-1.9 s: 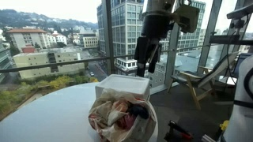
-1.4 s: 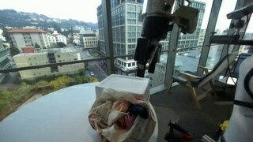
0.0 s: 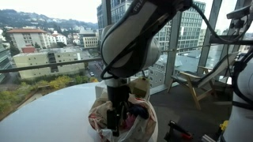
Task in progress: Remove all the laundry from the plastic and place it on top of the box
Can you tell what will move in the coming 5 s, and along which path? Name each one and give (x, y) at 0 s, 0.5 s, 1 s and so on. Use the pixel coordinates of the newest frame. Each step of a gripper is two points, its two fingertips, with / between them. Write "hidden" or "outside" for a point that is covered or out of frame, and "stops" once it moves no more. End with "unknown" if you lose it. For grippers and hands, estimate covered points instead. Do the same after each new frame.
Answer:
white and red plastic bag: (122, 118) (122, 118) (122, 118) (122, 118) (120, 118) (116, 119) (105, 121) (87, 124) (77, 124) (69, 124) (71, 124)
dark navy cloth: (138, 112) (138, 112) (138, 112) (138, 112) (134, 114) (128, 117) (116, 124) (99, 133) (90, 138) (82, 140) (82, 140)
peach and beige cloth: (114, 111) (114, 111) (114, 111) (114, 111) (113, 112) (111, 114) (101, 117) (87, 120) (83, 123) (79, 125) (80, 125)
pink cloth: (126, 121) (126, 121) (126, 121) (126, 121) (123, 122) (117, 123) hidden hidden hidden hidden hidden
gripper: (124, 119)/(117, 134) (119, 131)/outside (121, 127)/outside (120, 130)/(118, 140) (115, 136)/(115, 137) (97, 140)/(97, 140) (73, 140)/(73, 140) (47, 135)/(47, 135) (29, 113)/(29, 114) (54, 103)/(54, 103) (52, 100)/(52, 100)

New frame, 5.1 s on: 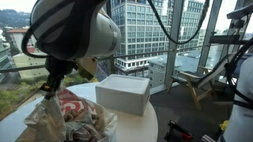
white and red plastic bag: (71, 124) (56, 119) (53, 123) (53, 128) (52, 127) (50, 127) (49, 127) (49, 127) (49, 127) (46, 128) (44, 128)
peach and beige cloth: (81, 125) (77, 119) (74, 123) (71, 127) (68, 128) (65, 129) (62, 129) (62, 129) (62, 130) (59, 131) (56, 132)
gripper: (49, 98)/(49, 98) (39, 76)/(39, 76) (48, 91)/(48, 92) (51, 111)/(51, 112) (36, 112)/(26, 123) (64, 91)/(50, 106) (82, 106)/(76, 123) (75, 119)/(71, 137) (70, 127)/outside (65, 139)/outside outside

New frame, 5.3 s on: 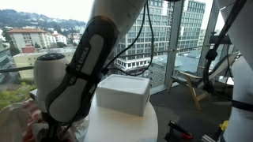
white and red plastic bag: (43, 129) (46, 127) (49, 125) (50, 125) (38, 119) (42, 123) (56, 128) (62, 118) (71, 113) (80, 119) (83, 121)
dark navy cloth: hidden hidden hidden (53, 127) (26, 98) (34, 99) (58, 112) (61, 85) (70, 69) (79, 82) (84, 76)
peach and beige cloth: (55, 133) (56, 125) (58, 117) (54, 113) (31, 84) (36, 87) (51, 102) (46, 72) (53, 54) (65, 70) (70, 65)
gripper: (56, 136)/(56, 139) (58, 108)/(57, 110) (66, 84)/(64, 86) (62, 111)/(60, 114) (21, 93)/(17, 94) (49, 84)/(46, 85) (62, 98)/(61, 101) (59, 61)/(58, 63) (65, 30)/(63, 32) (80, 64)/(78, 67) (78, 45)/(77, 47)

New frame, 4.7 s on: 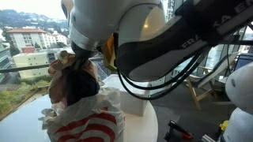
dark navy cloth: (81, 91) (86, 64) (92, 37) (113, 43) (133, 57) (138, 78) (136, 91) (137, 97) (137, 103) (137, 105) (137, 105)
peach and beige cloth: (68, 80) (72, 52) (75, 23) (101, 28) (125, 42) (131, 64) (130, 75) (131, 77) (132, 79) stops
gripper: (79, 63)/(78, 66) (75, 21)/(73, 23) outside outside (135, 30)/(133, 31) (136, 54)/(135, 55) (134, 44)/(128, 51) (117, 34)/(106, 46) (87, 39)/(74, 52) (70, 61)/(58, 76) (78, 73)/(72, 87)

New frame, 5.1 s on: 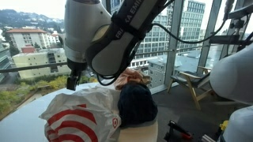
white and red plastic bag: (80, 120) (81, 123) (81, 127) (81, 129) (81, 128) (82, 127) (81, 130) (78, 133) (74, 133) (71, 132) (68, 132)
pink cloth: hidden hidden hidden (77, 123) (80, 118) (81, 116) hidden hidden hidden hidden (64, 117)
gripper: (79, 74)/(73, 89) (80, 87)/(76, 103) (84, 114)/(80, 135) (88, 130)/outside (85, 111)/(84, 128) (87, 112)/(89, 128) (77, 126)/outside (75, 136)/outside outside (65, 135)/(65, 137) (64, 112)/(64, 114)

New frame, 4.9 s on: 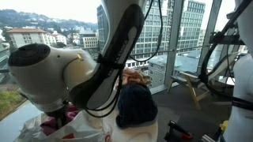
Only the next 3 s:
pink cloth: (62, 122) (67, 104) (76, 72) (103, 48) (126, 55) (127, 70) (122, 78)
gripper: (64, 119)/(64, 122) (65, 96)/(65, 99) (68, 60)/(67, 62) (102, 31)/(102, 33) (126, 46)/(125, 48) (128, 58)/(125, 62) (130, 62)/(120, 69)

